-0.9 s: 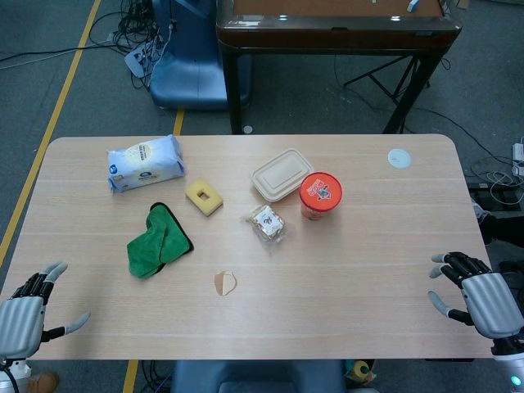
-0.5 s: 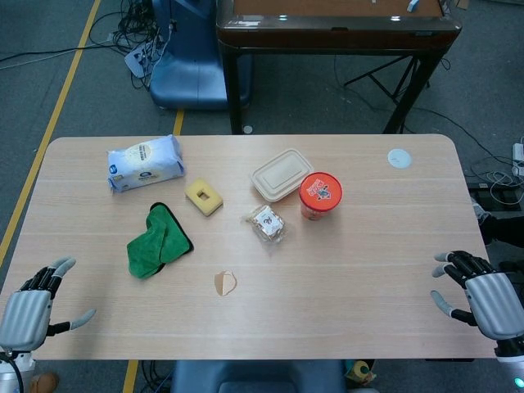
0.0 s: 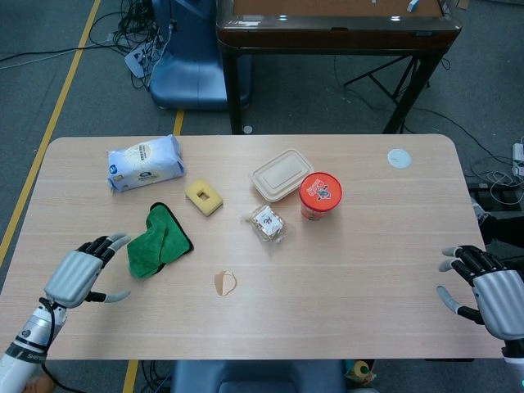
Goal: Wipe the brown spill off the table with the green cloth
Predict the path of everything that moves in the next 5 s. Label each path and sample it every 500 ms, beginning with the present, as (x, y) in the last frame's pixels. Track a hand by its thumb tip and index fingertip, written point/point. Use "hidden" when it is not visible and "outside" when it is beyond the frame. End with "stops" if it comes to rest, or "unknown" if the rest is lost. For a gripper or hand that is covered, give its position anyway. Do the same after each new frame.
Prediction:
green cloth: (159, 242) (159, 242) (159, 242) (159, 243) (157, 249) (179, 267) (205, 281) (224, 291) (206, 275) (195, 270) (218, 294)
left robot hand: (129, 292)/(129, 237) (148, 274)/(163, 223) (147, 270)/(163, 223) (146, 266)/(162, 226) (153, 265)/(157, 239) (174, 275)/(175, 250) (199, 294)/(205, 267) (219, 308)/(227, 282) (200, 290)/(208, 265) (192, 285)/(198, 260) (214, 312)/(223, 287)
right robot hand: (438, 287)/(440, 269) (446, 291)/(448, 273) (445, 291)/(447, 273) (444, 290)/(446, 273) (445, 291)/(447, 273) (445, 291)/(446, 273) (449, 293)/(452, 275) stops

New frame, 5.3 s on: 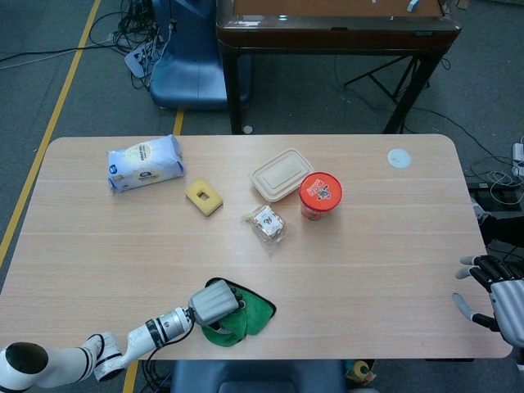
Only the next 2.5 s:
green cloth: (237, 312) (241, 302) (213, 266) (185, 241) (181, 239) (181, 239)
left robot hand: (232, 332)/(242, 307) (236, 309)/(245, 284) (207, 271)/(212, 246) (174, 238)/(174, 206) (157, 231)/(151, 187) (142, 238)/(129, 190)

